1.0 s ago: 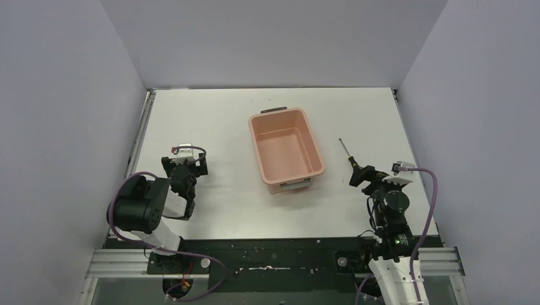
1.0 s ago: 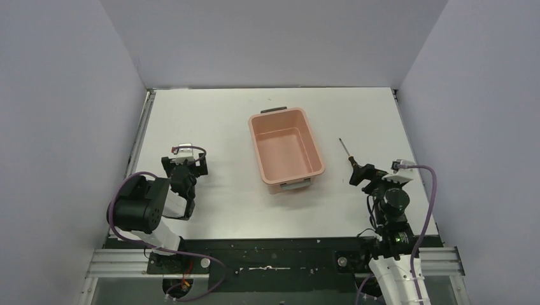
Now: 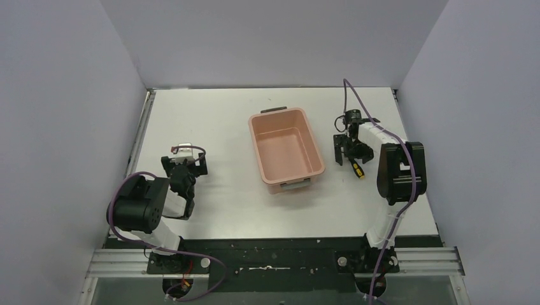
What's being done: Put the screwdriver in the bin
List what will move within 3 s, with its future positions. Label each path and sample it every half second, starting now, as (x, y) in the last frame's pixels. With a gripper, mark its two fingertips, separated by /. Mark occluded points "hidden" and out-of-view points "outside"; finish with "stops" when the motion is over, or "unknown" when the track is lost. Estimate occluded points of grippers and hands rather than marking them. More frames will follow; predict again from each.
screwdriver with black and yellow handle: (351, 158) (351, 151) (333, 119) (288, 153) (282, 161) stops
right gripper: (340, 163)/(367, 160) (350, 153)/(355, 153) (331, 122)/(336, 122) (287, 157)/(293, 156) (281, 168)/(289, 167) (268, 151)/(297, 148) (310, 135)/(350, 135)

